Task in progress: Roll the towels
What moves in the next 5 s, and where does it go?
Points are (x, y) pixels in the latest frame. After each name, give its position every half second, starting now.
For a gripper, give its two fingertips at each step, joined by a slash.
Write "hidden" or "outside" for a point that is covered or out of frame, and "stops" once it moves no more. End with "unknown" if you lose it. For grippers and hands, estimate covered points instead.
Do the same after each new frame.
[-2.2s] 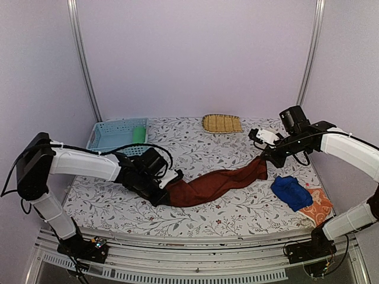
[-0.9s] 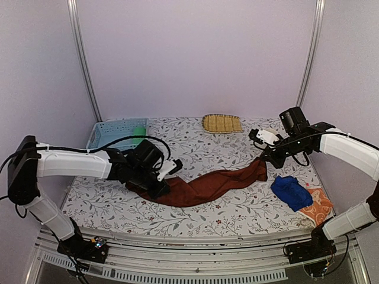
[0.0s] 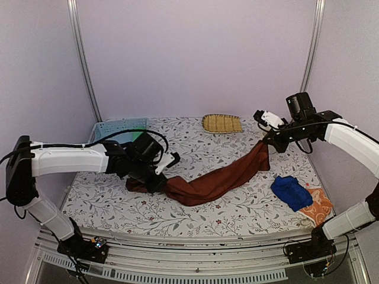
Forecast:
dark red towel: (206, 181) (205, 155) (207, 180) (204, 188) (203, 188) (203, 189) (203, 189) (203, 189) (194, 153) (188, 147) (186, 164)
robot's left gripper: (164, 184)/(164, 184) (144, 141)/(144, 141) (132, 133)/(132, 133) (149, 152)/(156, 154) (142, 185)/(150, 188) (138, 196)/(146, 202) (139, 200)/(144, 205) (139, 187)/(139, 187) (95, 136)/(95, 136) (73, 132)/(73, 132) (102, 154)/(102, 154)
robot's right gripper: (263, 140)/(264, 140) (276, 106)/(277, 106) (287, 110)/(287, 110) (256, 144)/(257, 144) (260, 138)/(260, 138) (259, 139)/(259, 139) (259, 140)/(259, 139) (259, 140)/(259, 140) (274, 102)/(274, 102) (299, 100)/(299, 99) (270, 137)/(270, 136)

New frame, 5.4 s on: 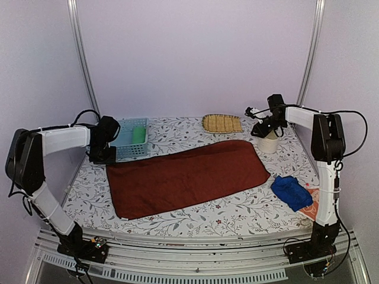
dark red towel: (184, 179) (186, 180) (186, 180) (187, 183) (188, 187) (189, 192) stops
blue towel: (291, 192) (291, 192) (291, 192) (294, 195) (298, 200) (302, 204) stops
orange patterned towel: (315, 205) (315, 205) (315, 205) (318, 205) (321, 206) (325, 206) stops
robot's left gripper: (102, 162)/(108, 162) (111, 165)/(119, 165) (125, 204)/(128, 204) (120, 224)/(122, 224) (119, 228)/(125, 228) (119, 187)/(128, 186) (115, 186)/(123, 184) (111, 185)/(120, 183) (110, 184)/(119, 183) (106, 178)/(116, 177) (111, 177)/(115, 177)
robot's right gripper: (252, 134)/(255, 131) (259, 142)/(264, 137) (262, 171)/(265, 168) (268, 184)/(270, 181) (276, 195)/(278, 190) (259, 148)/(262, 144) (252, 151)/(256, 148) (251, 156)/(256, 152) (249, 152)/(251, 151) stops

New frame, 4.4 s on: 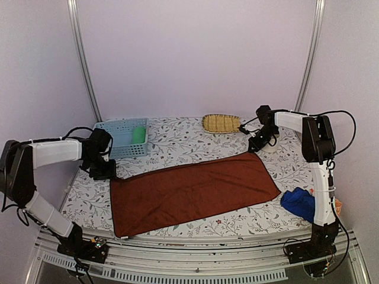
dark red towel: (189, 193) (189, 191) (188, 189) (187, 185) (188, 183) (186, 186) (187, 193) (189, 196) stops
robot's left gripper: (106, 178)/(116, 177) (110, 176)/(116, 177) (111, 175)/(111, 175) (106, 166)/(106, 166) (104, 162)/(105, 162) (104, 171)/(104, 171) (102, 185)/(102, 185) (103, 197)/(103, 197) (107, 207)/(107, 207) (107, 210)/(107, 210) (102, 203)/(108, 202)
robot's right gripper: (250, 151)/(250, 150) (249, 151)/(250, 150) (249, 148)/(250, 147) (249, 137)/(250, 136) (253, 138)/(254, 138) (262, 141)/(263, 141) (266, 156)/(266, 155) (269, 169)/(269, 169) (277, 169)/(277, 169) (277, 171)/(277, 171) (285, 181)/(286, 176)

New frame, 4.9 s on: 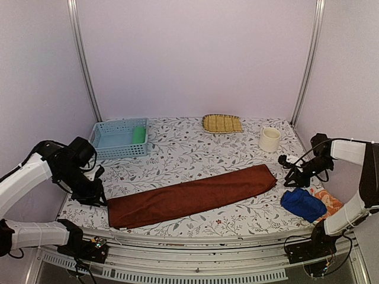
dark red towel: (190, 198) (190, 198) (190, 198) (192, 195) (194, 192) (197, 188) (201, 186) (204, 185) (213, 185) (217, 185) (217, 185)
robot's left gripper: (101, 206)/(107, 205) (121, 195)/(121, 194) (121, 202)/(122, 202) (132, 185)/(132, 185) (128, 184)/(129, 184) (129, 177)/(131, 177) (134, 172)/(134, 172) (132, 204)/(132, 204) (137, 207)/(137, 207) (146, 200)/(146, 200) (145, 196)/(145, 196)
robot's right gripper: (285, 185)/(286, 179) (269, 162)/(271, 158) (263, 168)/(265, 166) (276, 161)/(278, 160) (265, 158)/(267, 156) (265, 166)/(267, 165) (271, 156)/(274, 154) (278, 182)/(280, 180) (287, 176)/(290, 174) (291, 161)/(296, 159) (290, 163)/(295, 161)

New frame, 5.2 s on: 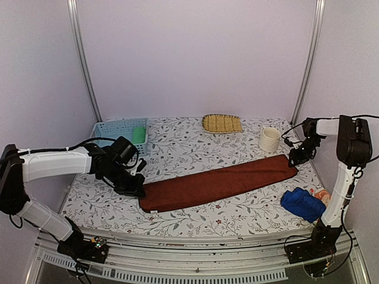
dark red towel: (217, 185) (217, 184) (220, 183) (213, 185) (202, 187) (195, 188) (191, 190) stops
robot's left gripper: (145, 196)/(145, 196) (143, 194)/(144, 194) (142, 193)/(142, 193) (140, 196)/(140, 196) (135, 202)/(136, 202) (135, 203)/(135, 203) (141, 202)/(141, 202) (142, 202)/(142, 202) (142, 202)/(142, 202) (134, 189)/(134, 189) (157, 178)/(157, 178)
robot's right gripper: (290, 166)/(295, 164) (290, 167)/(292, 166) (294, 157)/(294, 157) (263, 153)/(263, 153) (225, 168)/(225, 168) (189, 176)/(190, 176) (169, 187)/(170, 187) (155, 190)/(155, 190) (149, 194)/(152, 195) (156, 188)/(159, 187) (199, 170)/(200, 169)

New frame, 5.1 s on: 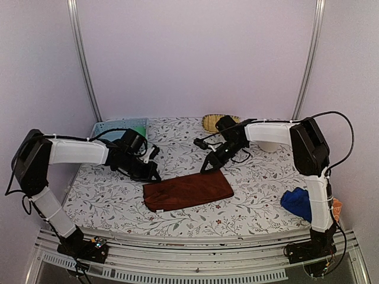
dark red towel: (188, 191) (188, 191) (188, 191) (188, 192) (187, 194) (187, 193) (188, 193) (188, 199) (188, 199) (193, 194) (201, 184)
robot's left gripper: (160, 180)/(160, 180) (161, 206)/(161, 206) (163, 180)/(164, 180) (166, 213)/(167, 213) (160, 194)/(161, 195) (149, 193)/(151, 193) (153, 180)/(155, 180) (161, 157)/(164, 157) (153, 187)/(156, 187) (167, 179)/(169, 180) (202, 154)/(204, 155)
robot's right gripper: (202, 173)/(203, 172) (210, 179)/(211, 179) (210, 179)/(211, 178) (211, 180)/(212, 180) (211, 181)/(212, 180) (213, 181)/(214, 180) (224, 185)/(226, 184) (223, 210)/(222, 208) (230, 179)/(232, 174) (232, 189)/(234, 186) (235, 210)/(236, 207)

